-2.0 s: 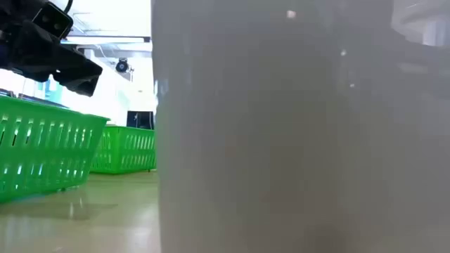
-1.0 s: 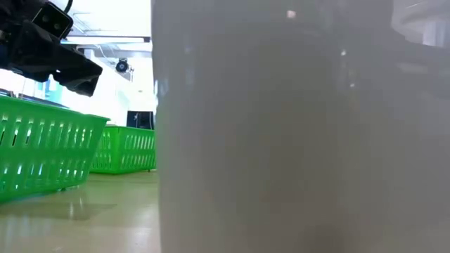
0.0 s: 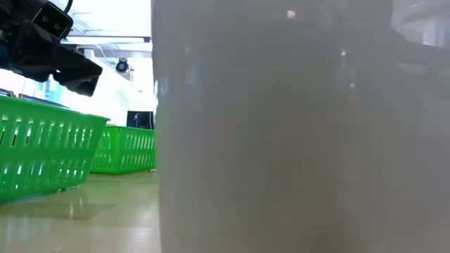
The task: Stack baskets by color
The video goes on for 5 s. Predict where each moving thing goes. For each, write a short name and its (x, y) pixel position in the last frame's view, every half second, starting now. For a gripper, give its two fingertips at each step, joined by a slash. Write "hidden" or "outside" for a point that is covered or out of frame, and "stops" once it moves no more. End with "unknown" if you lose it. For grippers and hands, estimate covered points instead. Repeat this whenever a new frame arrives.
robot's right gripper: (348, 65)/(344, 72) (348, 65)/(344, 72) (348, 65)/(344, 72) (348, 65)/(344, 72) (348, 65)/(344, 72) (349, 63)/(345, 72) (355, 45)/(348, 56) outside/(348, 9) outside/(318, 10) outside outside

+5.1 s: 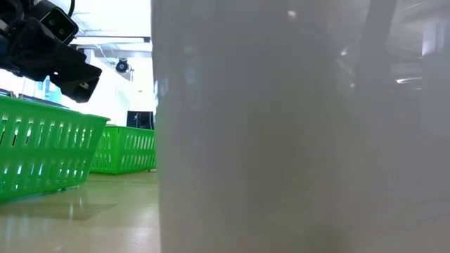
white plastic bin: (304, 126) (304, 126) (304, 126) (304, 126) (303, 126) (302, 118) (299, 77) (296, 35) (298, 20) (295, 36) (291, 56)
robot's right gripper: outside (324, 6)/(304, 25) (323, 53)/(301, 67) (315, 103)/(296, 108) (314, 137)/(302, 138) (304, 131)/(303, 131) (285, 49)/(285, 49) (283, 10)/(283, 10) (296, 39)/(296, 39) (288, 62)/(288, 62) (277, 80)/(277, 80)

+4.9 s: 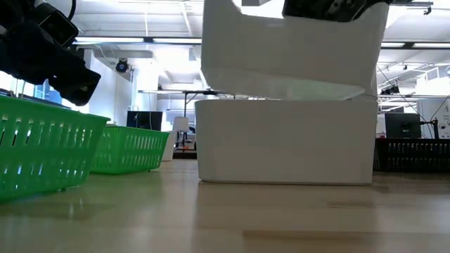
white plastic bin: (292, 49) (287, 77) (286, 101) (285, 126) (286, 131) (287, 135) stops
robot's left gripper: (99, 77)/(85, 67) (98, 78)/(85, 67) (97, 81)/(84, 71) (97, 82)/(84, 72) (102, 73)/(89, 63) (114, 51)/(104, 41) (106, 51)/(94, 40) (62, 69)/(37, 58) (55, 107)/(28, 103) (46, 126)/(19, 125) (35, 144)/(17, 145)
robot's right gripper: (279, 76)/(279, 76) (275, 88)/(275, 88) (277, 102)/(277, 102) (277, 112)/(277, 112) (272, 92)/(271, 98) (265, 61)/(264, 69) (270, 62)/(269, 68) (273, 65)/(272, 71) stops

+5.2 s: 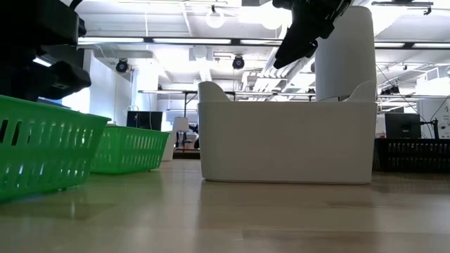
green slotted basket: (39, 148) (38, 114) (57, 59) (80, 51) (100, 86) (106, 99) (104, 108) (101, 121) (100, 133) (100, 143) (100, 143)
robot's left gripper: (26, 144)/(24, 145) (27, 110)/(27, 110) (74, 66)/(74, 66) (106, 49)/(106, 49) (121, 81)/(121, 81) (124, 92)/(124, 92) (123, 94)/(123, 94) (119, 116)/(119, 116) (119, 124)/(116, 123) (119, 125)/(107, 121) (124, 110)/(115, 107)
robot's right gripper: (274, 66)/(273, 73) (275, 66)/(274, 73) (275, 66)/(274, 72) (275, 66)/(274, 73) (275, 66)/(274, 72) (280, 61)/(277, 68) (280, 61)/(277, 68) (280, 61)/(277, 68) (281, 61)/(278, 68) (293, 72)/(291, 78) (343, 93)/(340, 97)

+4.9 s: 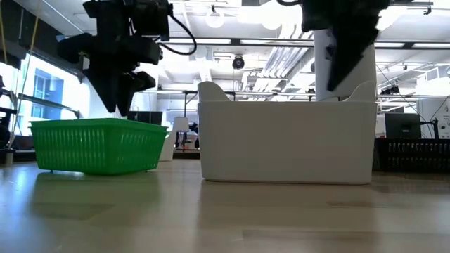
black slotted basket: (413, 155) (413, 155) (413, 155) (413, 155) (415, 154) (417, 153) (421, 144) (432, 104) (443, 63) hidden hidden
robot's left gripper: (124, 114)/(113, 111) (133, 97)/(127, 93) stops
robot's right gripper: (330, 91)/(328, 95) (385, 102)/(377, 103) (411, 131)/(401, 127) (402, 135)/(395, 130) (402, 145)/(395, 139) (404, 153)/(401, 151) (406, 141)/(406, 141) (443, 91)/(443, 91) outside outside outside

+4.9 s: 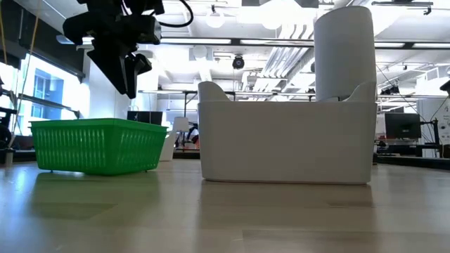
robot's left gripper: (132, 97)/(125, 93) (132, 97)/(125, 93) (132, 97)/(125, 93) (132, 97)/(125, 93) (133, 96)/(127, 93) (142, 98)/(139, 97) (146, 101)/(149, 100) (143, 117)/(147, 117) (143, 128)/(146, 129) (142, 142)/(145, 144) (141, 150)/(141, 151)
robot's right gripper: outside outside outside outside outside (356, 43)/(354, 42) (316, 61)/(315, 58) (311, 35)/(313, 35) (313, 30)/(315, 30) stops

